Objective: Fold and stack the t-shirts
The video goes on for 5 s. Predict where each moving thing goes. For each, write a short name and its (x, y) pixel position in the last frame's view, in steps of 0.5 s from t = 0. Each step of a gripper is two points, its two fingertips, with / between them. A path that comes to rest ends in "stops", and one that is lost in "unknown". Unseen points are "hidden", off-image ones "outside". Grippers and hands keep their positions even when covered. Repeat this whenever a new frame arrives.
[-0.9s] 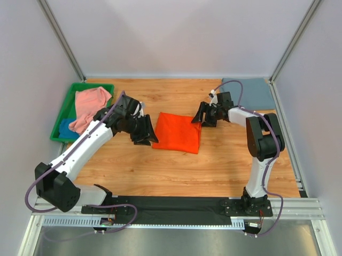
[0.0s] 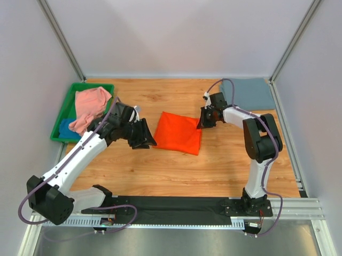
folded orange t-shirt: (178, 133) (207, 121) (235, 100) (245, 87) stops
robot's left gripper: (150, 147)/(156, 144) (154, 146)/(160, 143) (157, 145)/(163, 142) (157, 144)/(163, 140) (153, 146)/(159, 143) (154, 141)/(161, 138) (155, 142)/(161, 139) (157, 140)/(164, 137) (150, 132)/(157, 130) (132, 139)/(147, 138) (133, 143)/(146, 144)
robot's right gripper: (199, 127)/(199, 127) (223, 109)/(223, 109) (248, 88)/(248, 88) (259, 71)/(259, 71) (256, 76)/(265, 77) (260, 72)/(262, 73) (259, 81)/(259, 81) (263, 78)/(263, 79) (254, 67)/(271, 77) (226, 131)/(239, 141) (228, 136)/(241, 145)

